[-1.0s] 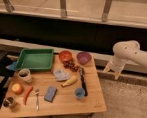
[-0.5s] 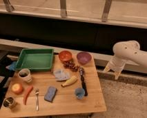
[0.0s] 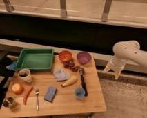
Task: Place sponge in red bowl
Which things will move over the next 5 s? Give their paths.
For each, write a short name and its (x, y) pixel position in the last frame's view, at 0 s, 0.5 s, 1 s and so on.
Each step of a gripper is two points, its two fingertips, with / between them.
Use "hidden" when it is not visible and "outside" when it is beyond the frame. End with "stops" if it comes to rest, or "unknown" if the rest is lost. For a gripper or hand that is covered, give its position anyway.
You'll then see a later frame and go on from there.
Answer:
robot's right gripper: (105, 71)/(118, 78) (105, 71)/(118, 78) (105, 71)/(118, 78) (103, 71)/(116, 77) (86, 67)/(99, 72) (70, 67)/(84, 70) (69, 68)/(82, 71) (61, 74)/(74, 76) (54, 80)/(67, 81) (54, 81)/(66, 82) (54, 83)/(66, 84)

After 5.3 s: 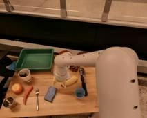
blue sponge: (51, 94) (51, 94) (51, 93) (51, 91) (56, 79) (58, 72) (59, 69) (61, 59) (61, 53) (63, 53) (65, 54)
robot's right gripper: (54, 85)/(66, 86) (50, 89)/(62, 90) (50, 92)/(58, 92) (54, 89)/(55, 89) (58, 77)/(59, 78) (64, 69)/(65, 69) (64, 68)/(65, 68) (65, 57)/(66, 57) (66, 52)/(67, 52) (67, 52)/(68, 52) (70, 52)/(71, 53)

